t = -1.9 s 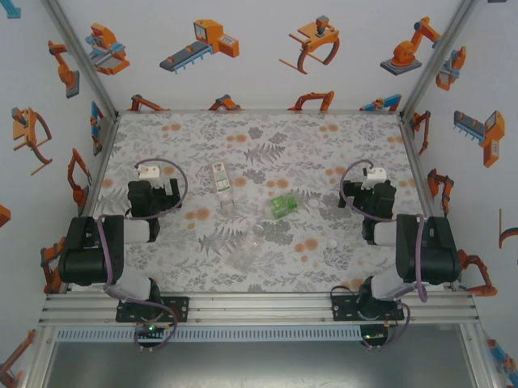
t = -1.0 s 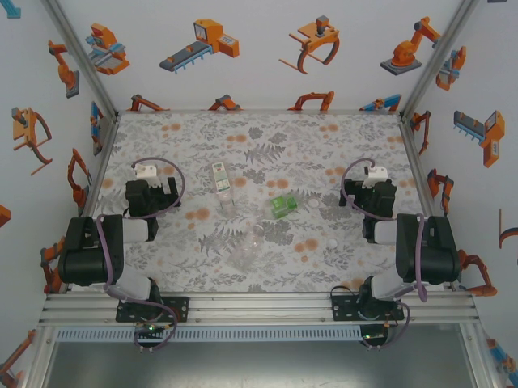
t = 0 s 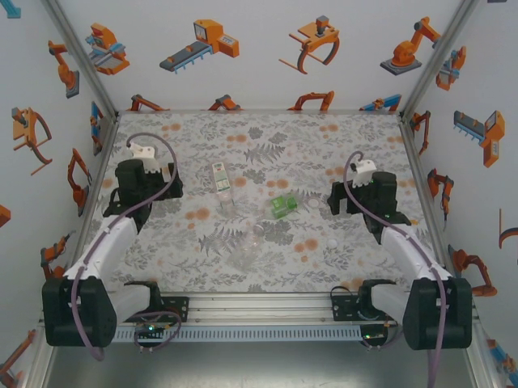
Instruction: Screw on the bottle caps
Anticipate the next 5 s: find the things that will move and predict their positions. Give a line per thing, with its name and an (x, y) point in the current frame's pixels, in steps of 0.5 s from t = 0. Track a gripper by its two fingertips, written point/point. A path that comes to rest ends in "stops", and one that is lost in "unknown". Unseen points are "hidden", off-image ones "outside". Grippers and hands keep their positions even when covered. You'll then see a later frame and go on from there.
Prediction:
clear bottle with green label: (282, 206) (282, 206) (282, 206) (282, 207) (282, 208) (283, 203) (282, 201) (278, 205) (262, 209) (260, 205) (258, 205)
robot's left gripper: (151, 172)/(179, 171) (169, 179)/(193, 179) (173, 177)/(196, 177) (177, 182)/(199, 181) (179, 183)/(201, 182) (189, 182)/(209, 182) (218, 172)/(233, 181) (242, 180)/(250, 202) (258, 178)/(264, 202) (266, 182)/(269, 198) (264, 180)/(267, 197)
robot's right gripper: (330, 188)/(354, 183) (299, 203)/(311, 180) (285, 212)/(284, 188) (281, 216)/(278, 196) (280, 219)/(278, 204) (285, 215)/(288, 202) (282, 206)/(290, 195) (274, 210)/(278, 199) (261, 221)/(262, 206) (259, 218)/(260, 201) (261, 223)/(264, 203)

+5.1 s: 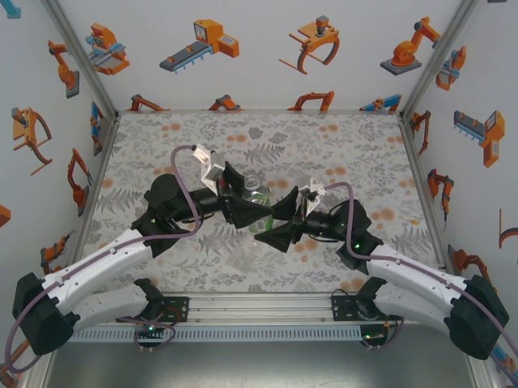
clear bottle with green label: (257, 205) (258, 203) (264, 192) (263, 190) (254, 191) (234, 197) (218, 205) (224, 206) stops
robot's left gripper: (264, 181)/(267, 198) (265, 176)/(267, 201) (270, 178)/(270, 200) (273, 181)/(272, 199) (269, 184)/(269, 200) (236, 185)/(240, 200) (223, 197)/(229, 211) (229, 200)/(235, 212) stops
robot's right gripper: (261, 222)/(264, 205) (262, 219)/(264, 205) (267, 208)/(268, 193) (265, 208)/(267, 192) (266, 210)/(268, 188) (272, 209)/(284, 191) (278, 213)/(299, 205) (306, 210)/(327, 213) (323, 227)/(342, 234) stops

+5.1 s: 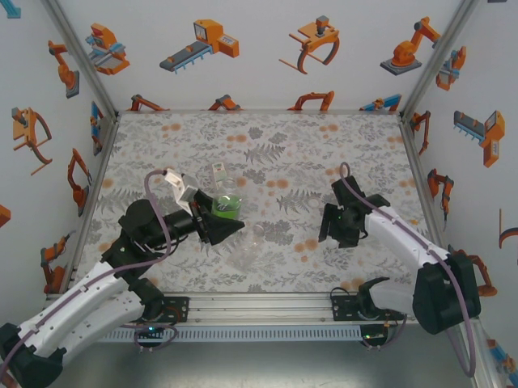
clear bottle with green label: (227, 205) (203, 192) (185, 194) (187, 196) (188, 196) (190, 196) (191, 196) (191, 196) (188, 196) (190, 196) (199, 195)
white bottle cap: (219, 246) (219, 246) (219, 246) (219, 246) (219, 246) (219, 246) (219, 246) (218, 245) (217, 244) (219, 235) (247, 211)
robot's left gripper: (232, 199)/(238, 211) (208, 183)/(216, 197) (192, 178)/(199, 197) (193, 182)/(199, 201) (194, 182)/(200, 201) (197, 181)/(204, 199) (198, 181)/(204, 199) (197, 181)/(204, 199) (195, 180)/(201, 199) (195, 181)/(202, 199) (205, 181)/(211, 198)
robot's right gripper: (324, 228)/(339, 233) (285, 211)/(301, 212) (231, 213)/(247, 209) (204, 227)/(218, 221) (205, 233)/(217, 227) (207, 237)/(218, 232) (207, 237)/(217, 231) (207, 237)/(217, 231) (206, 236)/(216, 231) (203, 228)/(212, 223) (234, 196)/(244, 193)

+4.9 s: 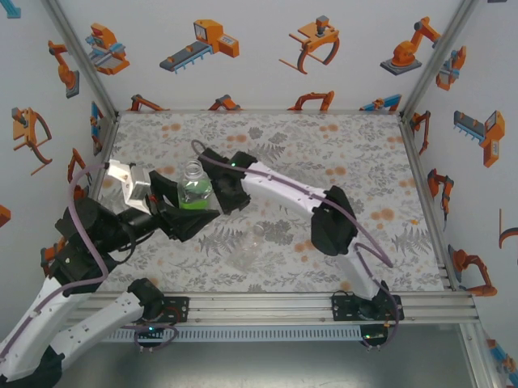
clear bottle with green label: (194, 196) (215, 194) (227, 199) (229, 205) stops
white bottle cap: (236, 213) (284, 217) (301, 232) (296, 234) stops
robot's left gripper: (201, 182)/(208, 199) (219, 181)/(226, 195) (234, 196)/(242, 208) stops
robot's right gripper: (224, 201)/(233, 197) (283, 202)/(293, 201) (294, 219)/(304, 219) (289, 221)/(300, 221) (288, 216)/(301, 217) (288, 217)/(300, 217) (287, 219)/(300, 220) (287, 220)/(299, 221) (286, 216)/(297, 217) (286, 218)/(297, 219) (287, 221)/(296, 222)

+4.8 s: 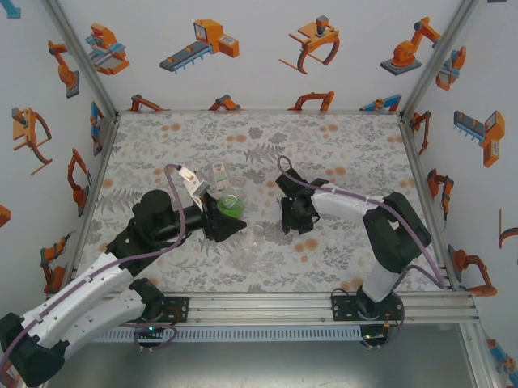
clear bottle with green label: (231, 204) (229, 204) (227, 204) (226, 205) (225, 205) (224, 205) (224, 205) (224, 205) (227, 206) (232, 216) (242, 230)
robot's left gripper: (235, 200)/(242, 211) (235, 200)/(242, 210) (234, 200)/(241, 211) (231, 200)/(238, 210) (230, 200)/(237, 210) (228, 201)/(235, 211) (228, 201)/(235, 212) (228, 202)/(235, 212) (230, 202)/(238, 212) (238, 210)/(244, 222) (248, 221)/(253, 235)
robot's right gripper: (286, 220)/(297, 221) (286, 221)/(292, 221) (276, 218)/(282, 220) (287, 219)/(296, 222) (284, 214)/(295, 215) (282, 224)/(294, 224) (284, 228)/(295, 228) (284, 227)/(294, 227) (285, 226)/(295, 226) (287, 211)/(297, 209) (290, 204)/(299, 199)

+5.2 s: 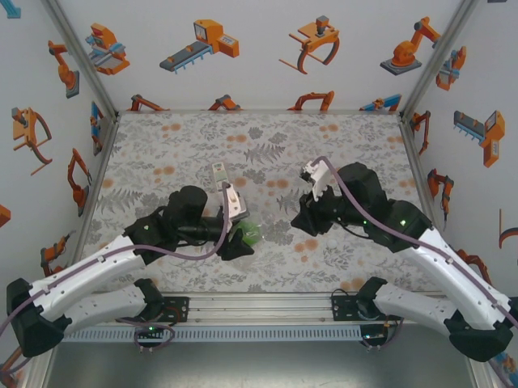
clear bottle with green label: (247, 234) (254, 244) (261, 252) (264, 251) (266, 253) (265, 257) (262, 256) (259, 252) (256, 247) (258, 243) (259, 242)
white bottle cap: (296, 227) (295, 234) (294, 241) (294, 244) (293, 244) (292, 248) (289, 248) (285, 243) (281, 239) (282, 232) (283, 231)
robot's left gripper: (255, 226)/(259, 242) (264, 239)/(265, 257) (271, 244)/(271, 263) (272, 243)/(272, 262) (275, 245)/(274, 264) (274, 250)/(272, 269) (271, 246)/(271, 265) (269, 240)/(270, 259) (265, 239)/(267, 258) (268, 231)/(270, 251) (268, 231)/(270, 250)
robot's right gripper: (287, 210)/(294, 202) (288, 228)/(290, 216) (288, 241)/(288, 228) (290, 244)/(289, 231) (289, 244)/(288, 230) (288, 251)/(286, 237) (285, 241)/(286, 229) (284, 219)/(289, 219) (282, 218)/(288, 223) (283, 204)/(295, 214) (284, 190)/(300, 190)

